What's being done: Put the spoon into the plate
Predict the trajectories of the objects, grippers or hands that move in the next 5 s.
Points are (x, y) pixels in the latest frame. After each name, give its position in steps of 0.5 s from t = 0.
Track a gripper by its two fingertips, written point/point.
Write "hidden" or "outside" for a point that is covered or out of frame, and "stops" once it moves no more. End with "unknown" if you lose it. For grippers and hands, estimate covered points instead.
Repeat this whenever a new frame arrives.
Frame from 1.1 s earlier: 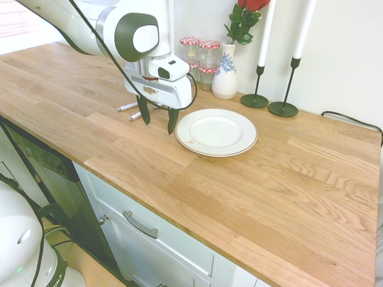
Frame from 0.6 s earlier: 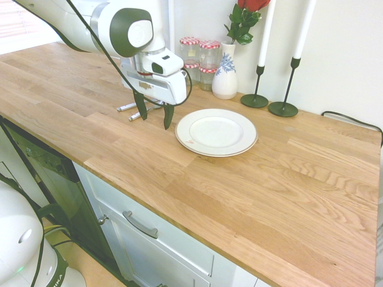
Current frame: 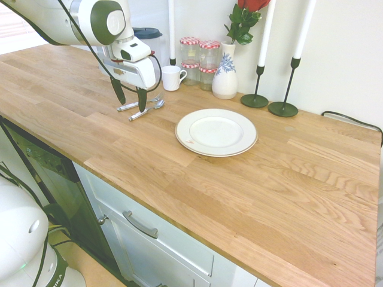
white-handled metal spoon: (147, 111) (147, 111) (147, 111) (147, 110) (147, 110) (148, 105) (160, 84) (183, 81) (202, 102) (218, 120) (218, 126)
gripper: (142, 110)/(125, 102) (142, 116)/(125, 109) (143, 119)/(127, 111) (139, 120)/(129, 115) (140, 118)/(134, 115) (138, 113)/(137, 113) (145, 82)/(144, 81) (184, 91)/(183, 91) (199, 117)/(198, 116) (211, 126)/(210, 126) (210, 132)/(209, 131)

